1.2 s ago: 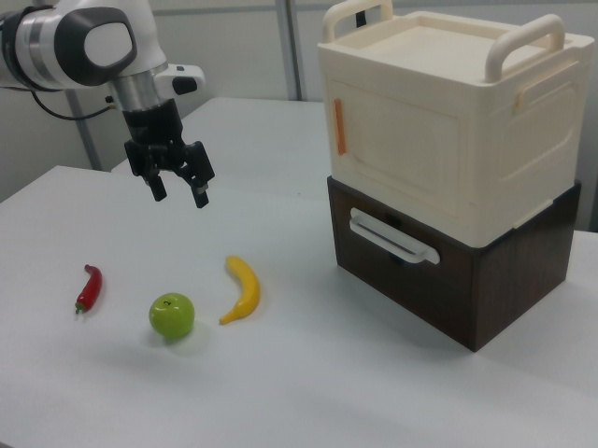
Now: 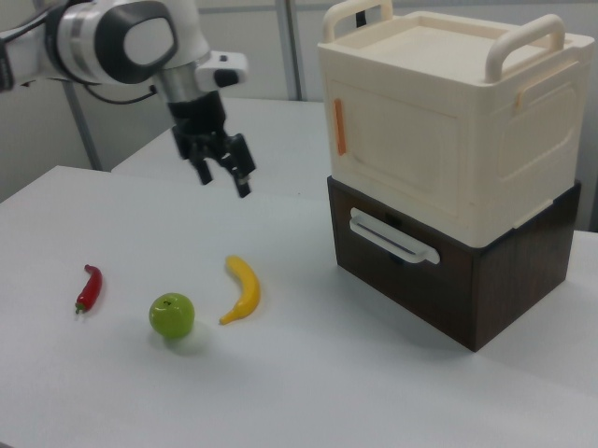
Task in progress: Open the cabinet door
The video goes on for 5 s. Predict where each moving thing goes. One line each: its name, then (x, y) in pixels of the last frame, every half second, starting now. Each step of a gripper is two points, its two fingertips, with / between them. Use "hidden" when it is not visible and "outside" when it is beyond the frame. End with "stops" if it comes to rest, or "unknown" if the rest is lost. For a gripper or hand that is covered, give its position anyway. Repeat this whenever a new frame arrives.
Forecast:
cream cabinet door with orange handle: (394, 146) (394, 146) (394, 146) (394, 146) (394, 146) (394, 146) (393, 147) (388, 150) (386, 152) (383, 154) (379, 157)
gripper: (244, 194)/(209, 183) (313, 159)/(281, 143) (341, 139)/(311, 124) (348, 130)/(324, 121) (345, 129)/(333, 124) (341, 127)/(336, 125) (334, 132)/(329, 130) (322, 152)/(313, 148) (308, 147)/(279, 134) (317, 75)/(284, 62) (337, 84)/(304, 71)

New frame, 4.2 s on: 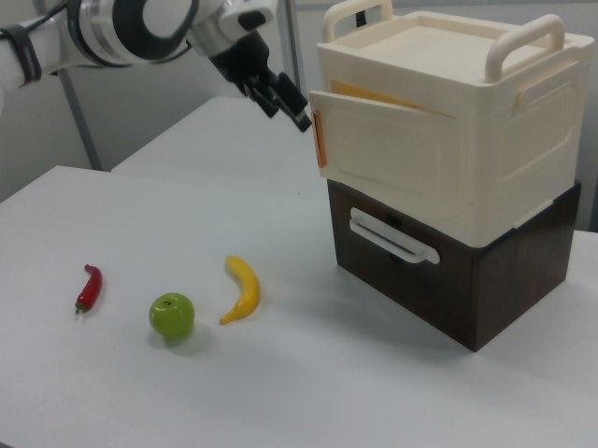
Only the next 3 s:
cream cabinet door with orange handle: (385, 152) (381, 155) (378, 158) (374, 164) (368, 177) (366, 186) (369, 193)
gripper: (307, 127)/(277, 115) (325, 68)/(292, 56) (338, 87)/(305, 74) (321, 116)/(289, 105) (286, 148)/(252, 139) (245, 168)/(208, 160) (194, 192)/(155, 186)

